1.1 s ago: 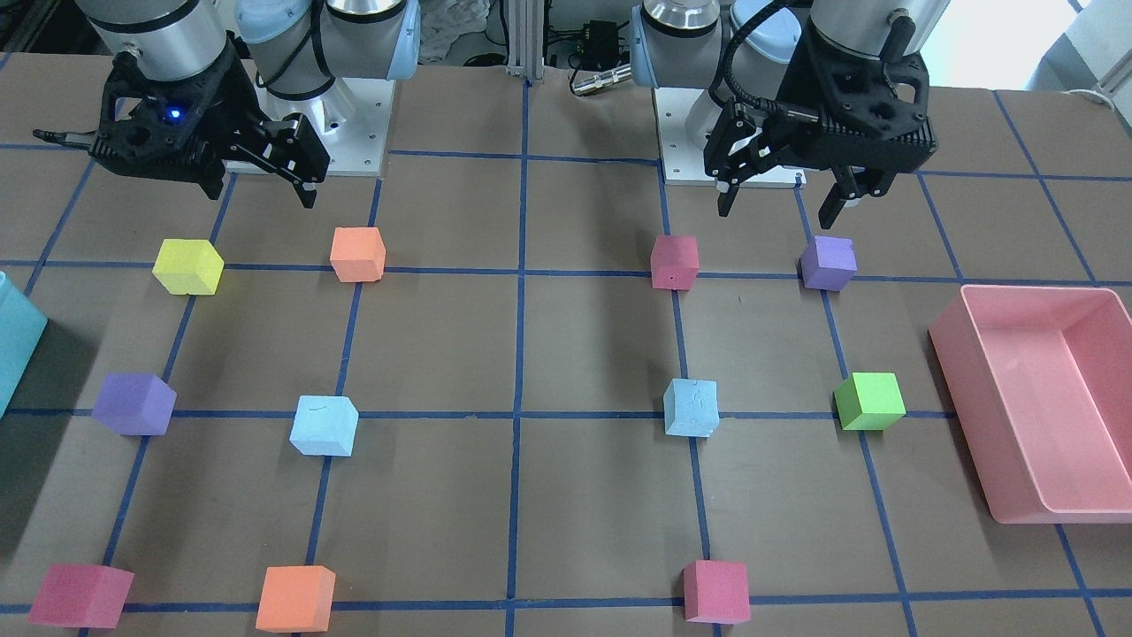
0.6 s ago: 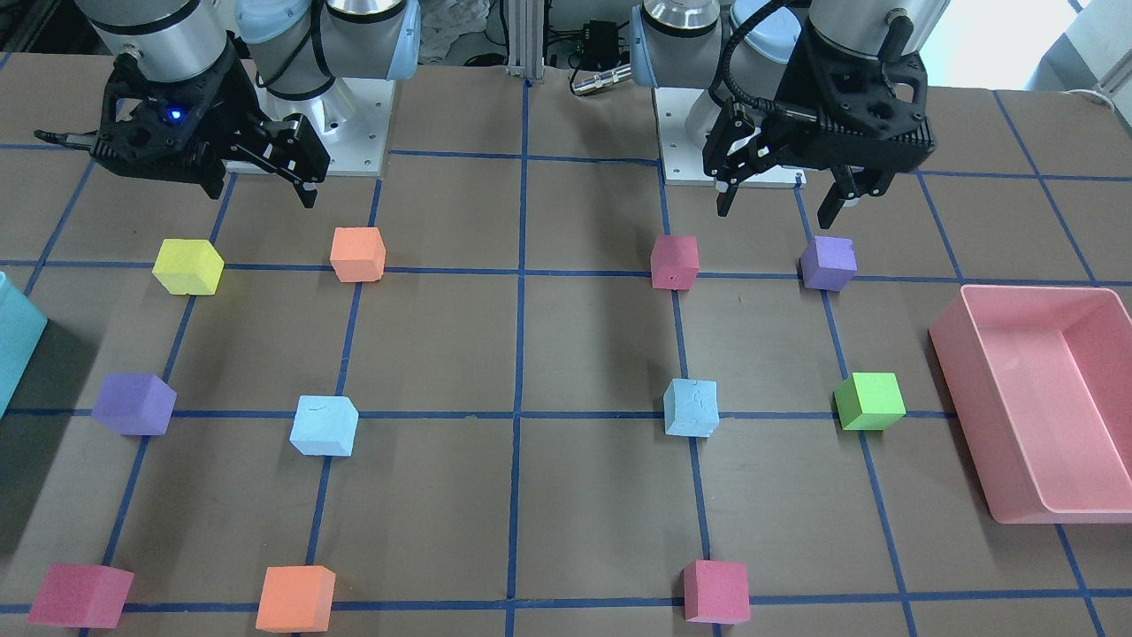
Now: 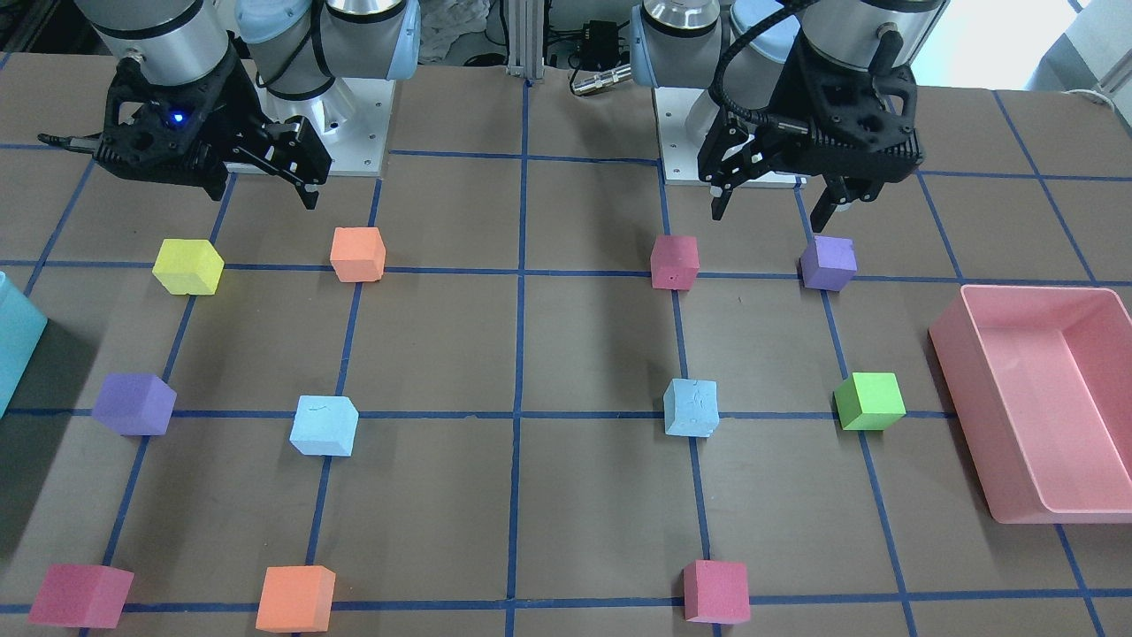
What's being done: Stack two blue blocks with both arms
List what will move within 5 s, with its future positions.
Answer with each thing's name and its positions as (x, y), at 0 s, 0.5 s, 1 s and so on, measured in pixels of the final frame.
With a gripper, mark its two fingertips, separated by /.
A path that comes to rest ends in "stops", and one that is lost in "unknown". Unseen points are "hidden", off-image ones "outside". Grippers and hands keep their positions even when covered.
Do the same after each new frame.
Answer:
light blue block: (324, 425) (324, 425) (324, 425) (324, 425) (328, 430) (350, 432) (420, 426) (491, 421) (509, 419) stops
light blue block: (692, 407) (692, 407) (692, 407) (692, 407) (691, 408) (690, 409) (690, 410) (690, 410) (688, 414) (686, 418) (667, 418)
robot's left gripper: (809, 229)/(719, 217) (787, 274)/(705, 264) (748, 345)/(678, 336) (729, 387)/(665, 379) (725, 402)/(662, 395) (723, 409)/(661, 402) (717, 411)/(664, 405) (707, 413)/(672, 409) (713, 420)/(680, 416) (718, 426)/(683, 422) (694, 420)/(658, 417)
robot's right gripper: (312, 205)/(226, 197) (315, 283)/(234, 275) (333, 404)/(260, 397) (348, 434)/(280, 428) (351, 425)/(298, 420) (372, 429)/(333, 425) (475, 405)/(436, 404) (519, 406)/(481, 408) (530, 408)/(494, 408) (541, 407)/(481, 407) (489, 407)/(418, 405)

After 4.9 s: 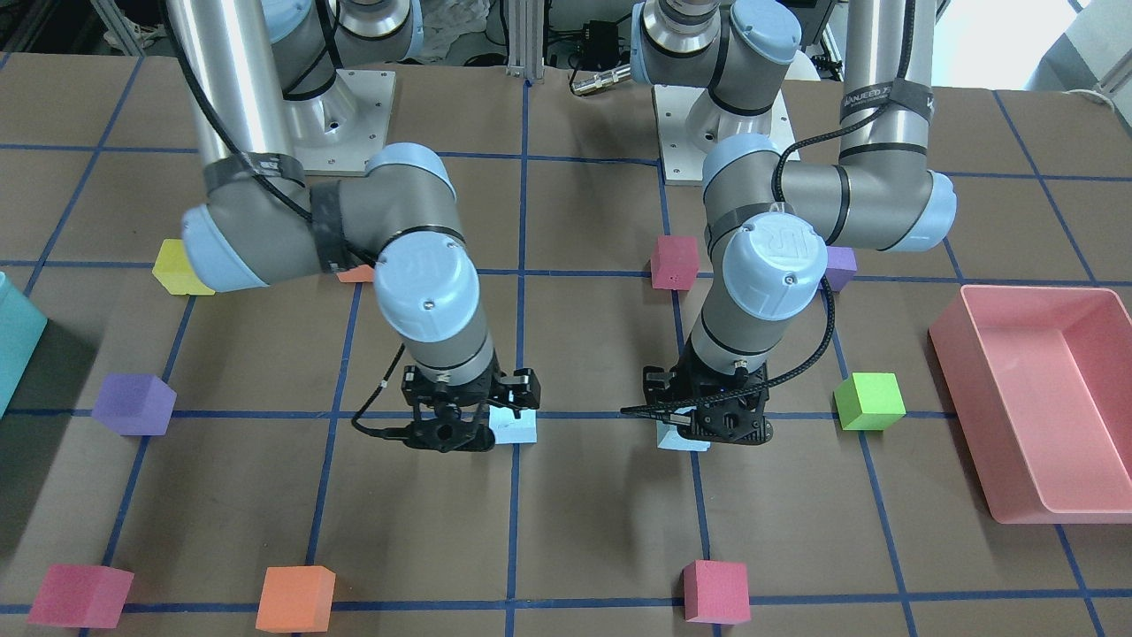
light blue block: (685, 421) (616, 411) (548, 400) (513, 396) stops
robot's left gripper: (704, 422)/(668, 419) (656, 412)/(618, 411) (548, 403)/(509, 402) (524, 396)/(487, 395) (535, 401)/(498, 401) (534, 399)/(498, 400) (534, 400)/(497, 400) (532, 400)/(496, 401) (534, 400)/(495, 401) (538, 395)/(482, 396) (587, 382)/(512, 383)
robot's right gripper: (517, 410)/(448, 408) (379, 365)/(301, 364) (315, 275)/(231, 276) (292, 247)/(205, 244) (299, 234)/(212, 232) stops

